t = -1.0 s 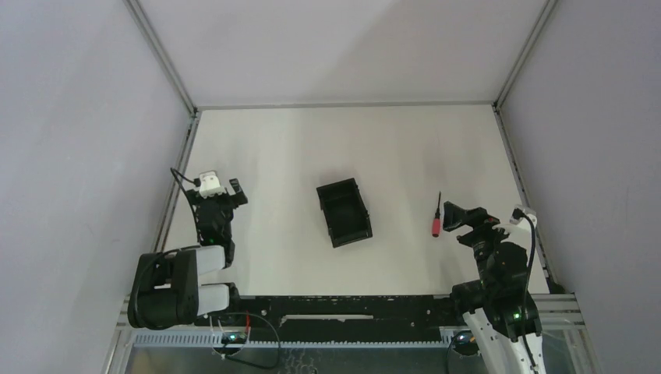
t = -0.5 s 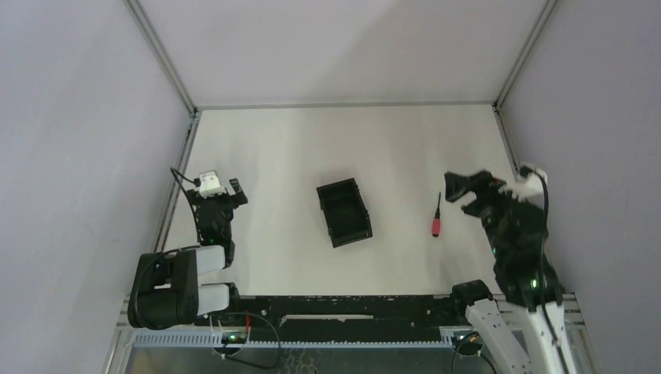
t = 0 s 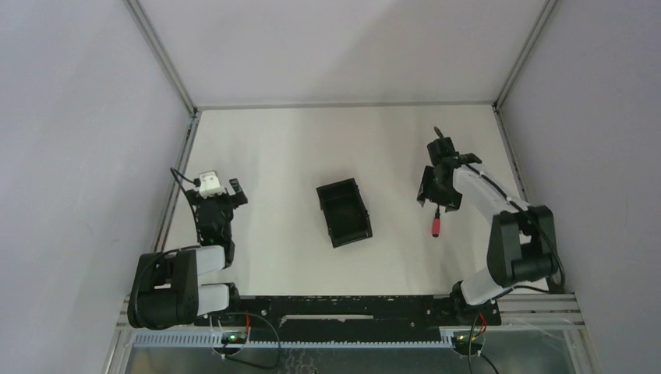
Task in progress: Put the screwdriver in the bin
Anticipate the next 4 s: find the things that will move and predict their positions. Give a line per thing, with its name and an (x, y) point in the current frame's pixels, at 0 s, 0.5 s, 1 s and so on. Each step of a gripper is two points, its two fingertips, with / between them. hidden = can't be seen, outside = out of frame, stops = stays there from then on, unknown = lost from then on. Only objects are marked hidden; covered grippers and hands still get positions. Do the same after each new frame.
red-handled screwdriver: (437, 217) (433, 208) (428, 185) (368, 183) (347, 206) (345, 211) (343, 217) stops
right gripper: (421, 205)/(447, 211) (428, 209)/(437, 212) (423, 186)/(433, 187) (364, 187)/(374, 185) (344, 210)/(352, 204) (342, 215)/(350, 210) (338, 216)/(350, 209) (350, 205)/(370, 199) (397, 221)/(414, 224)

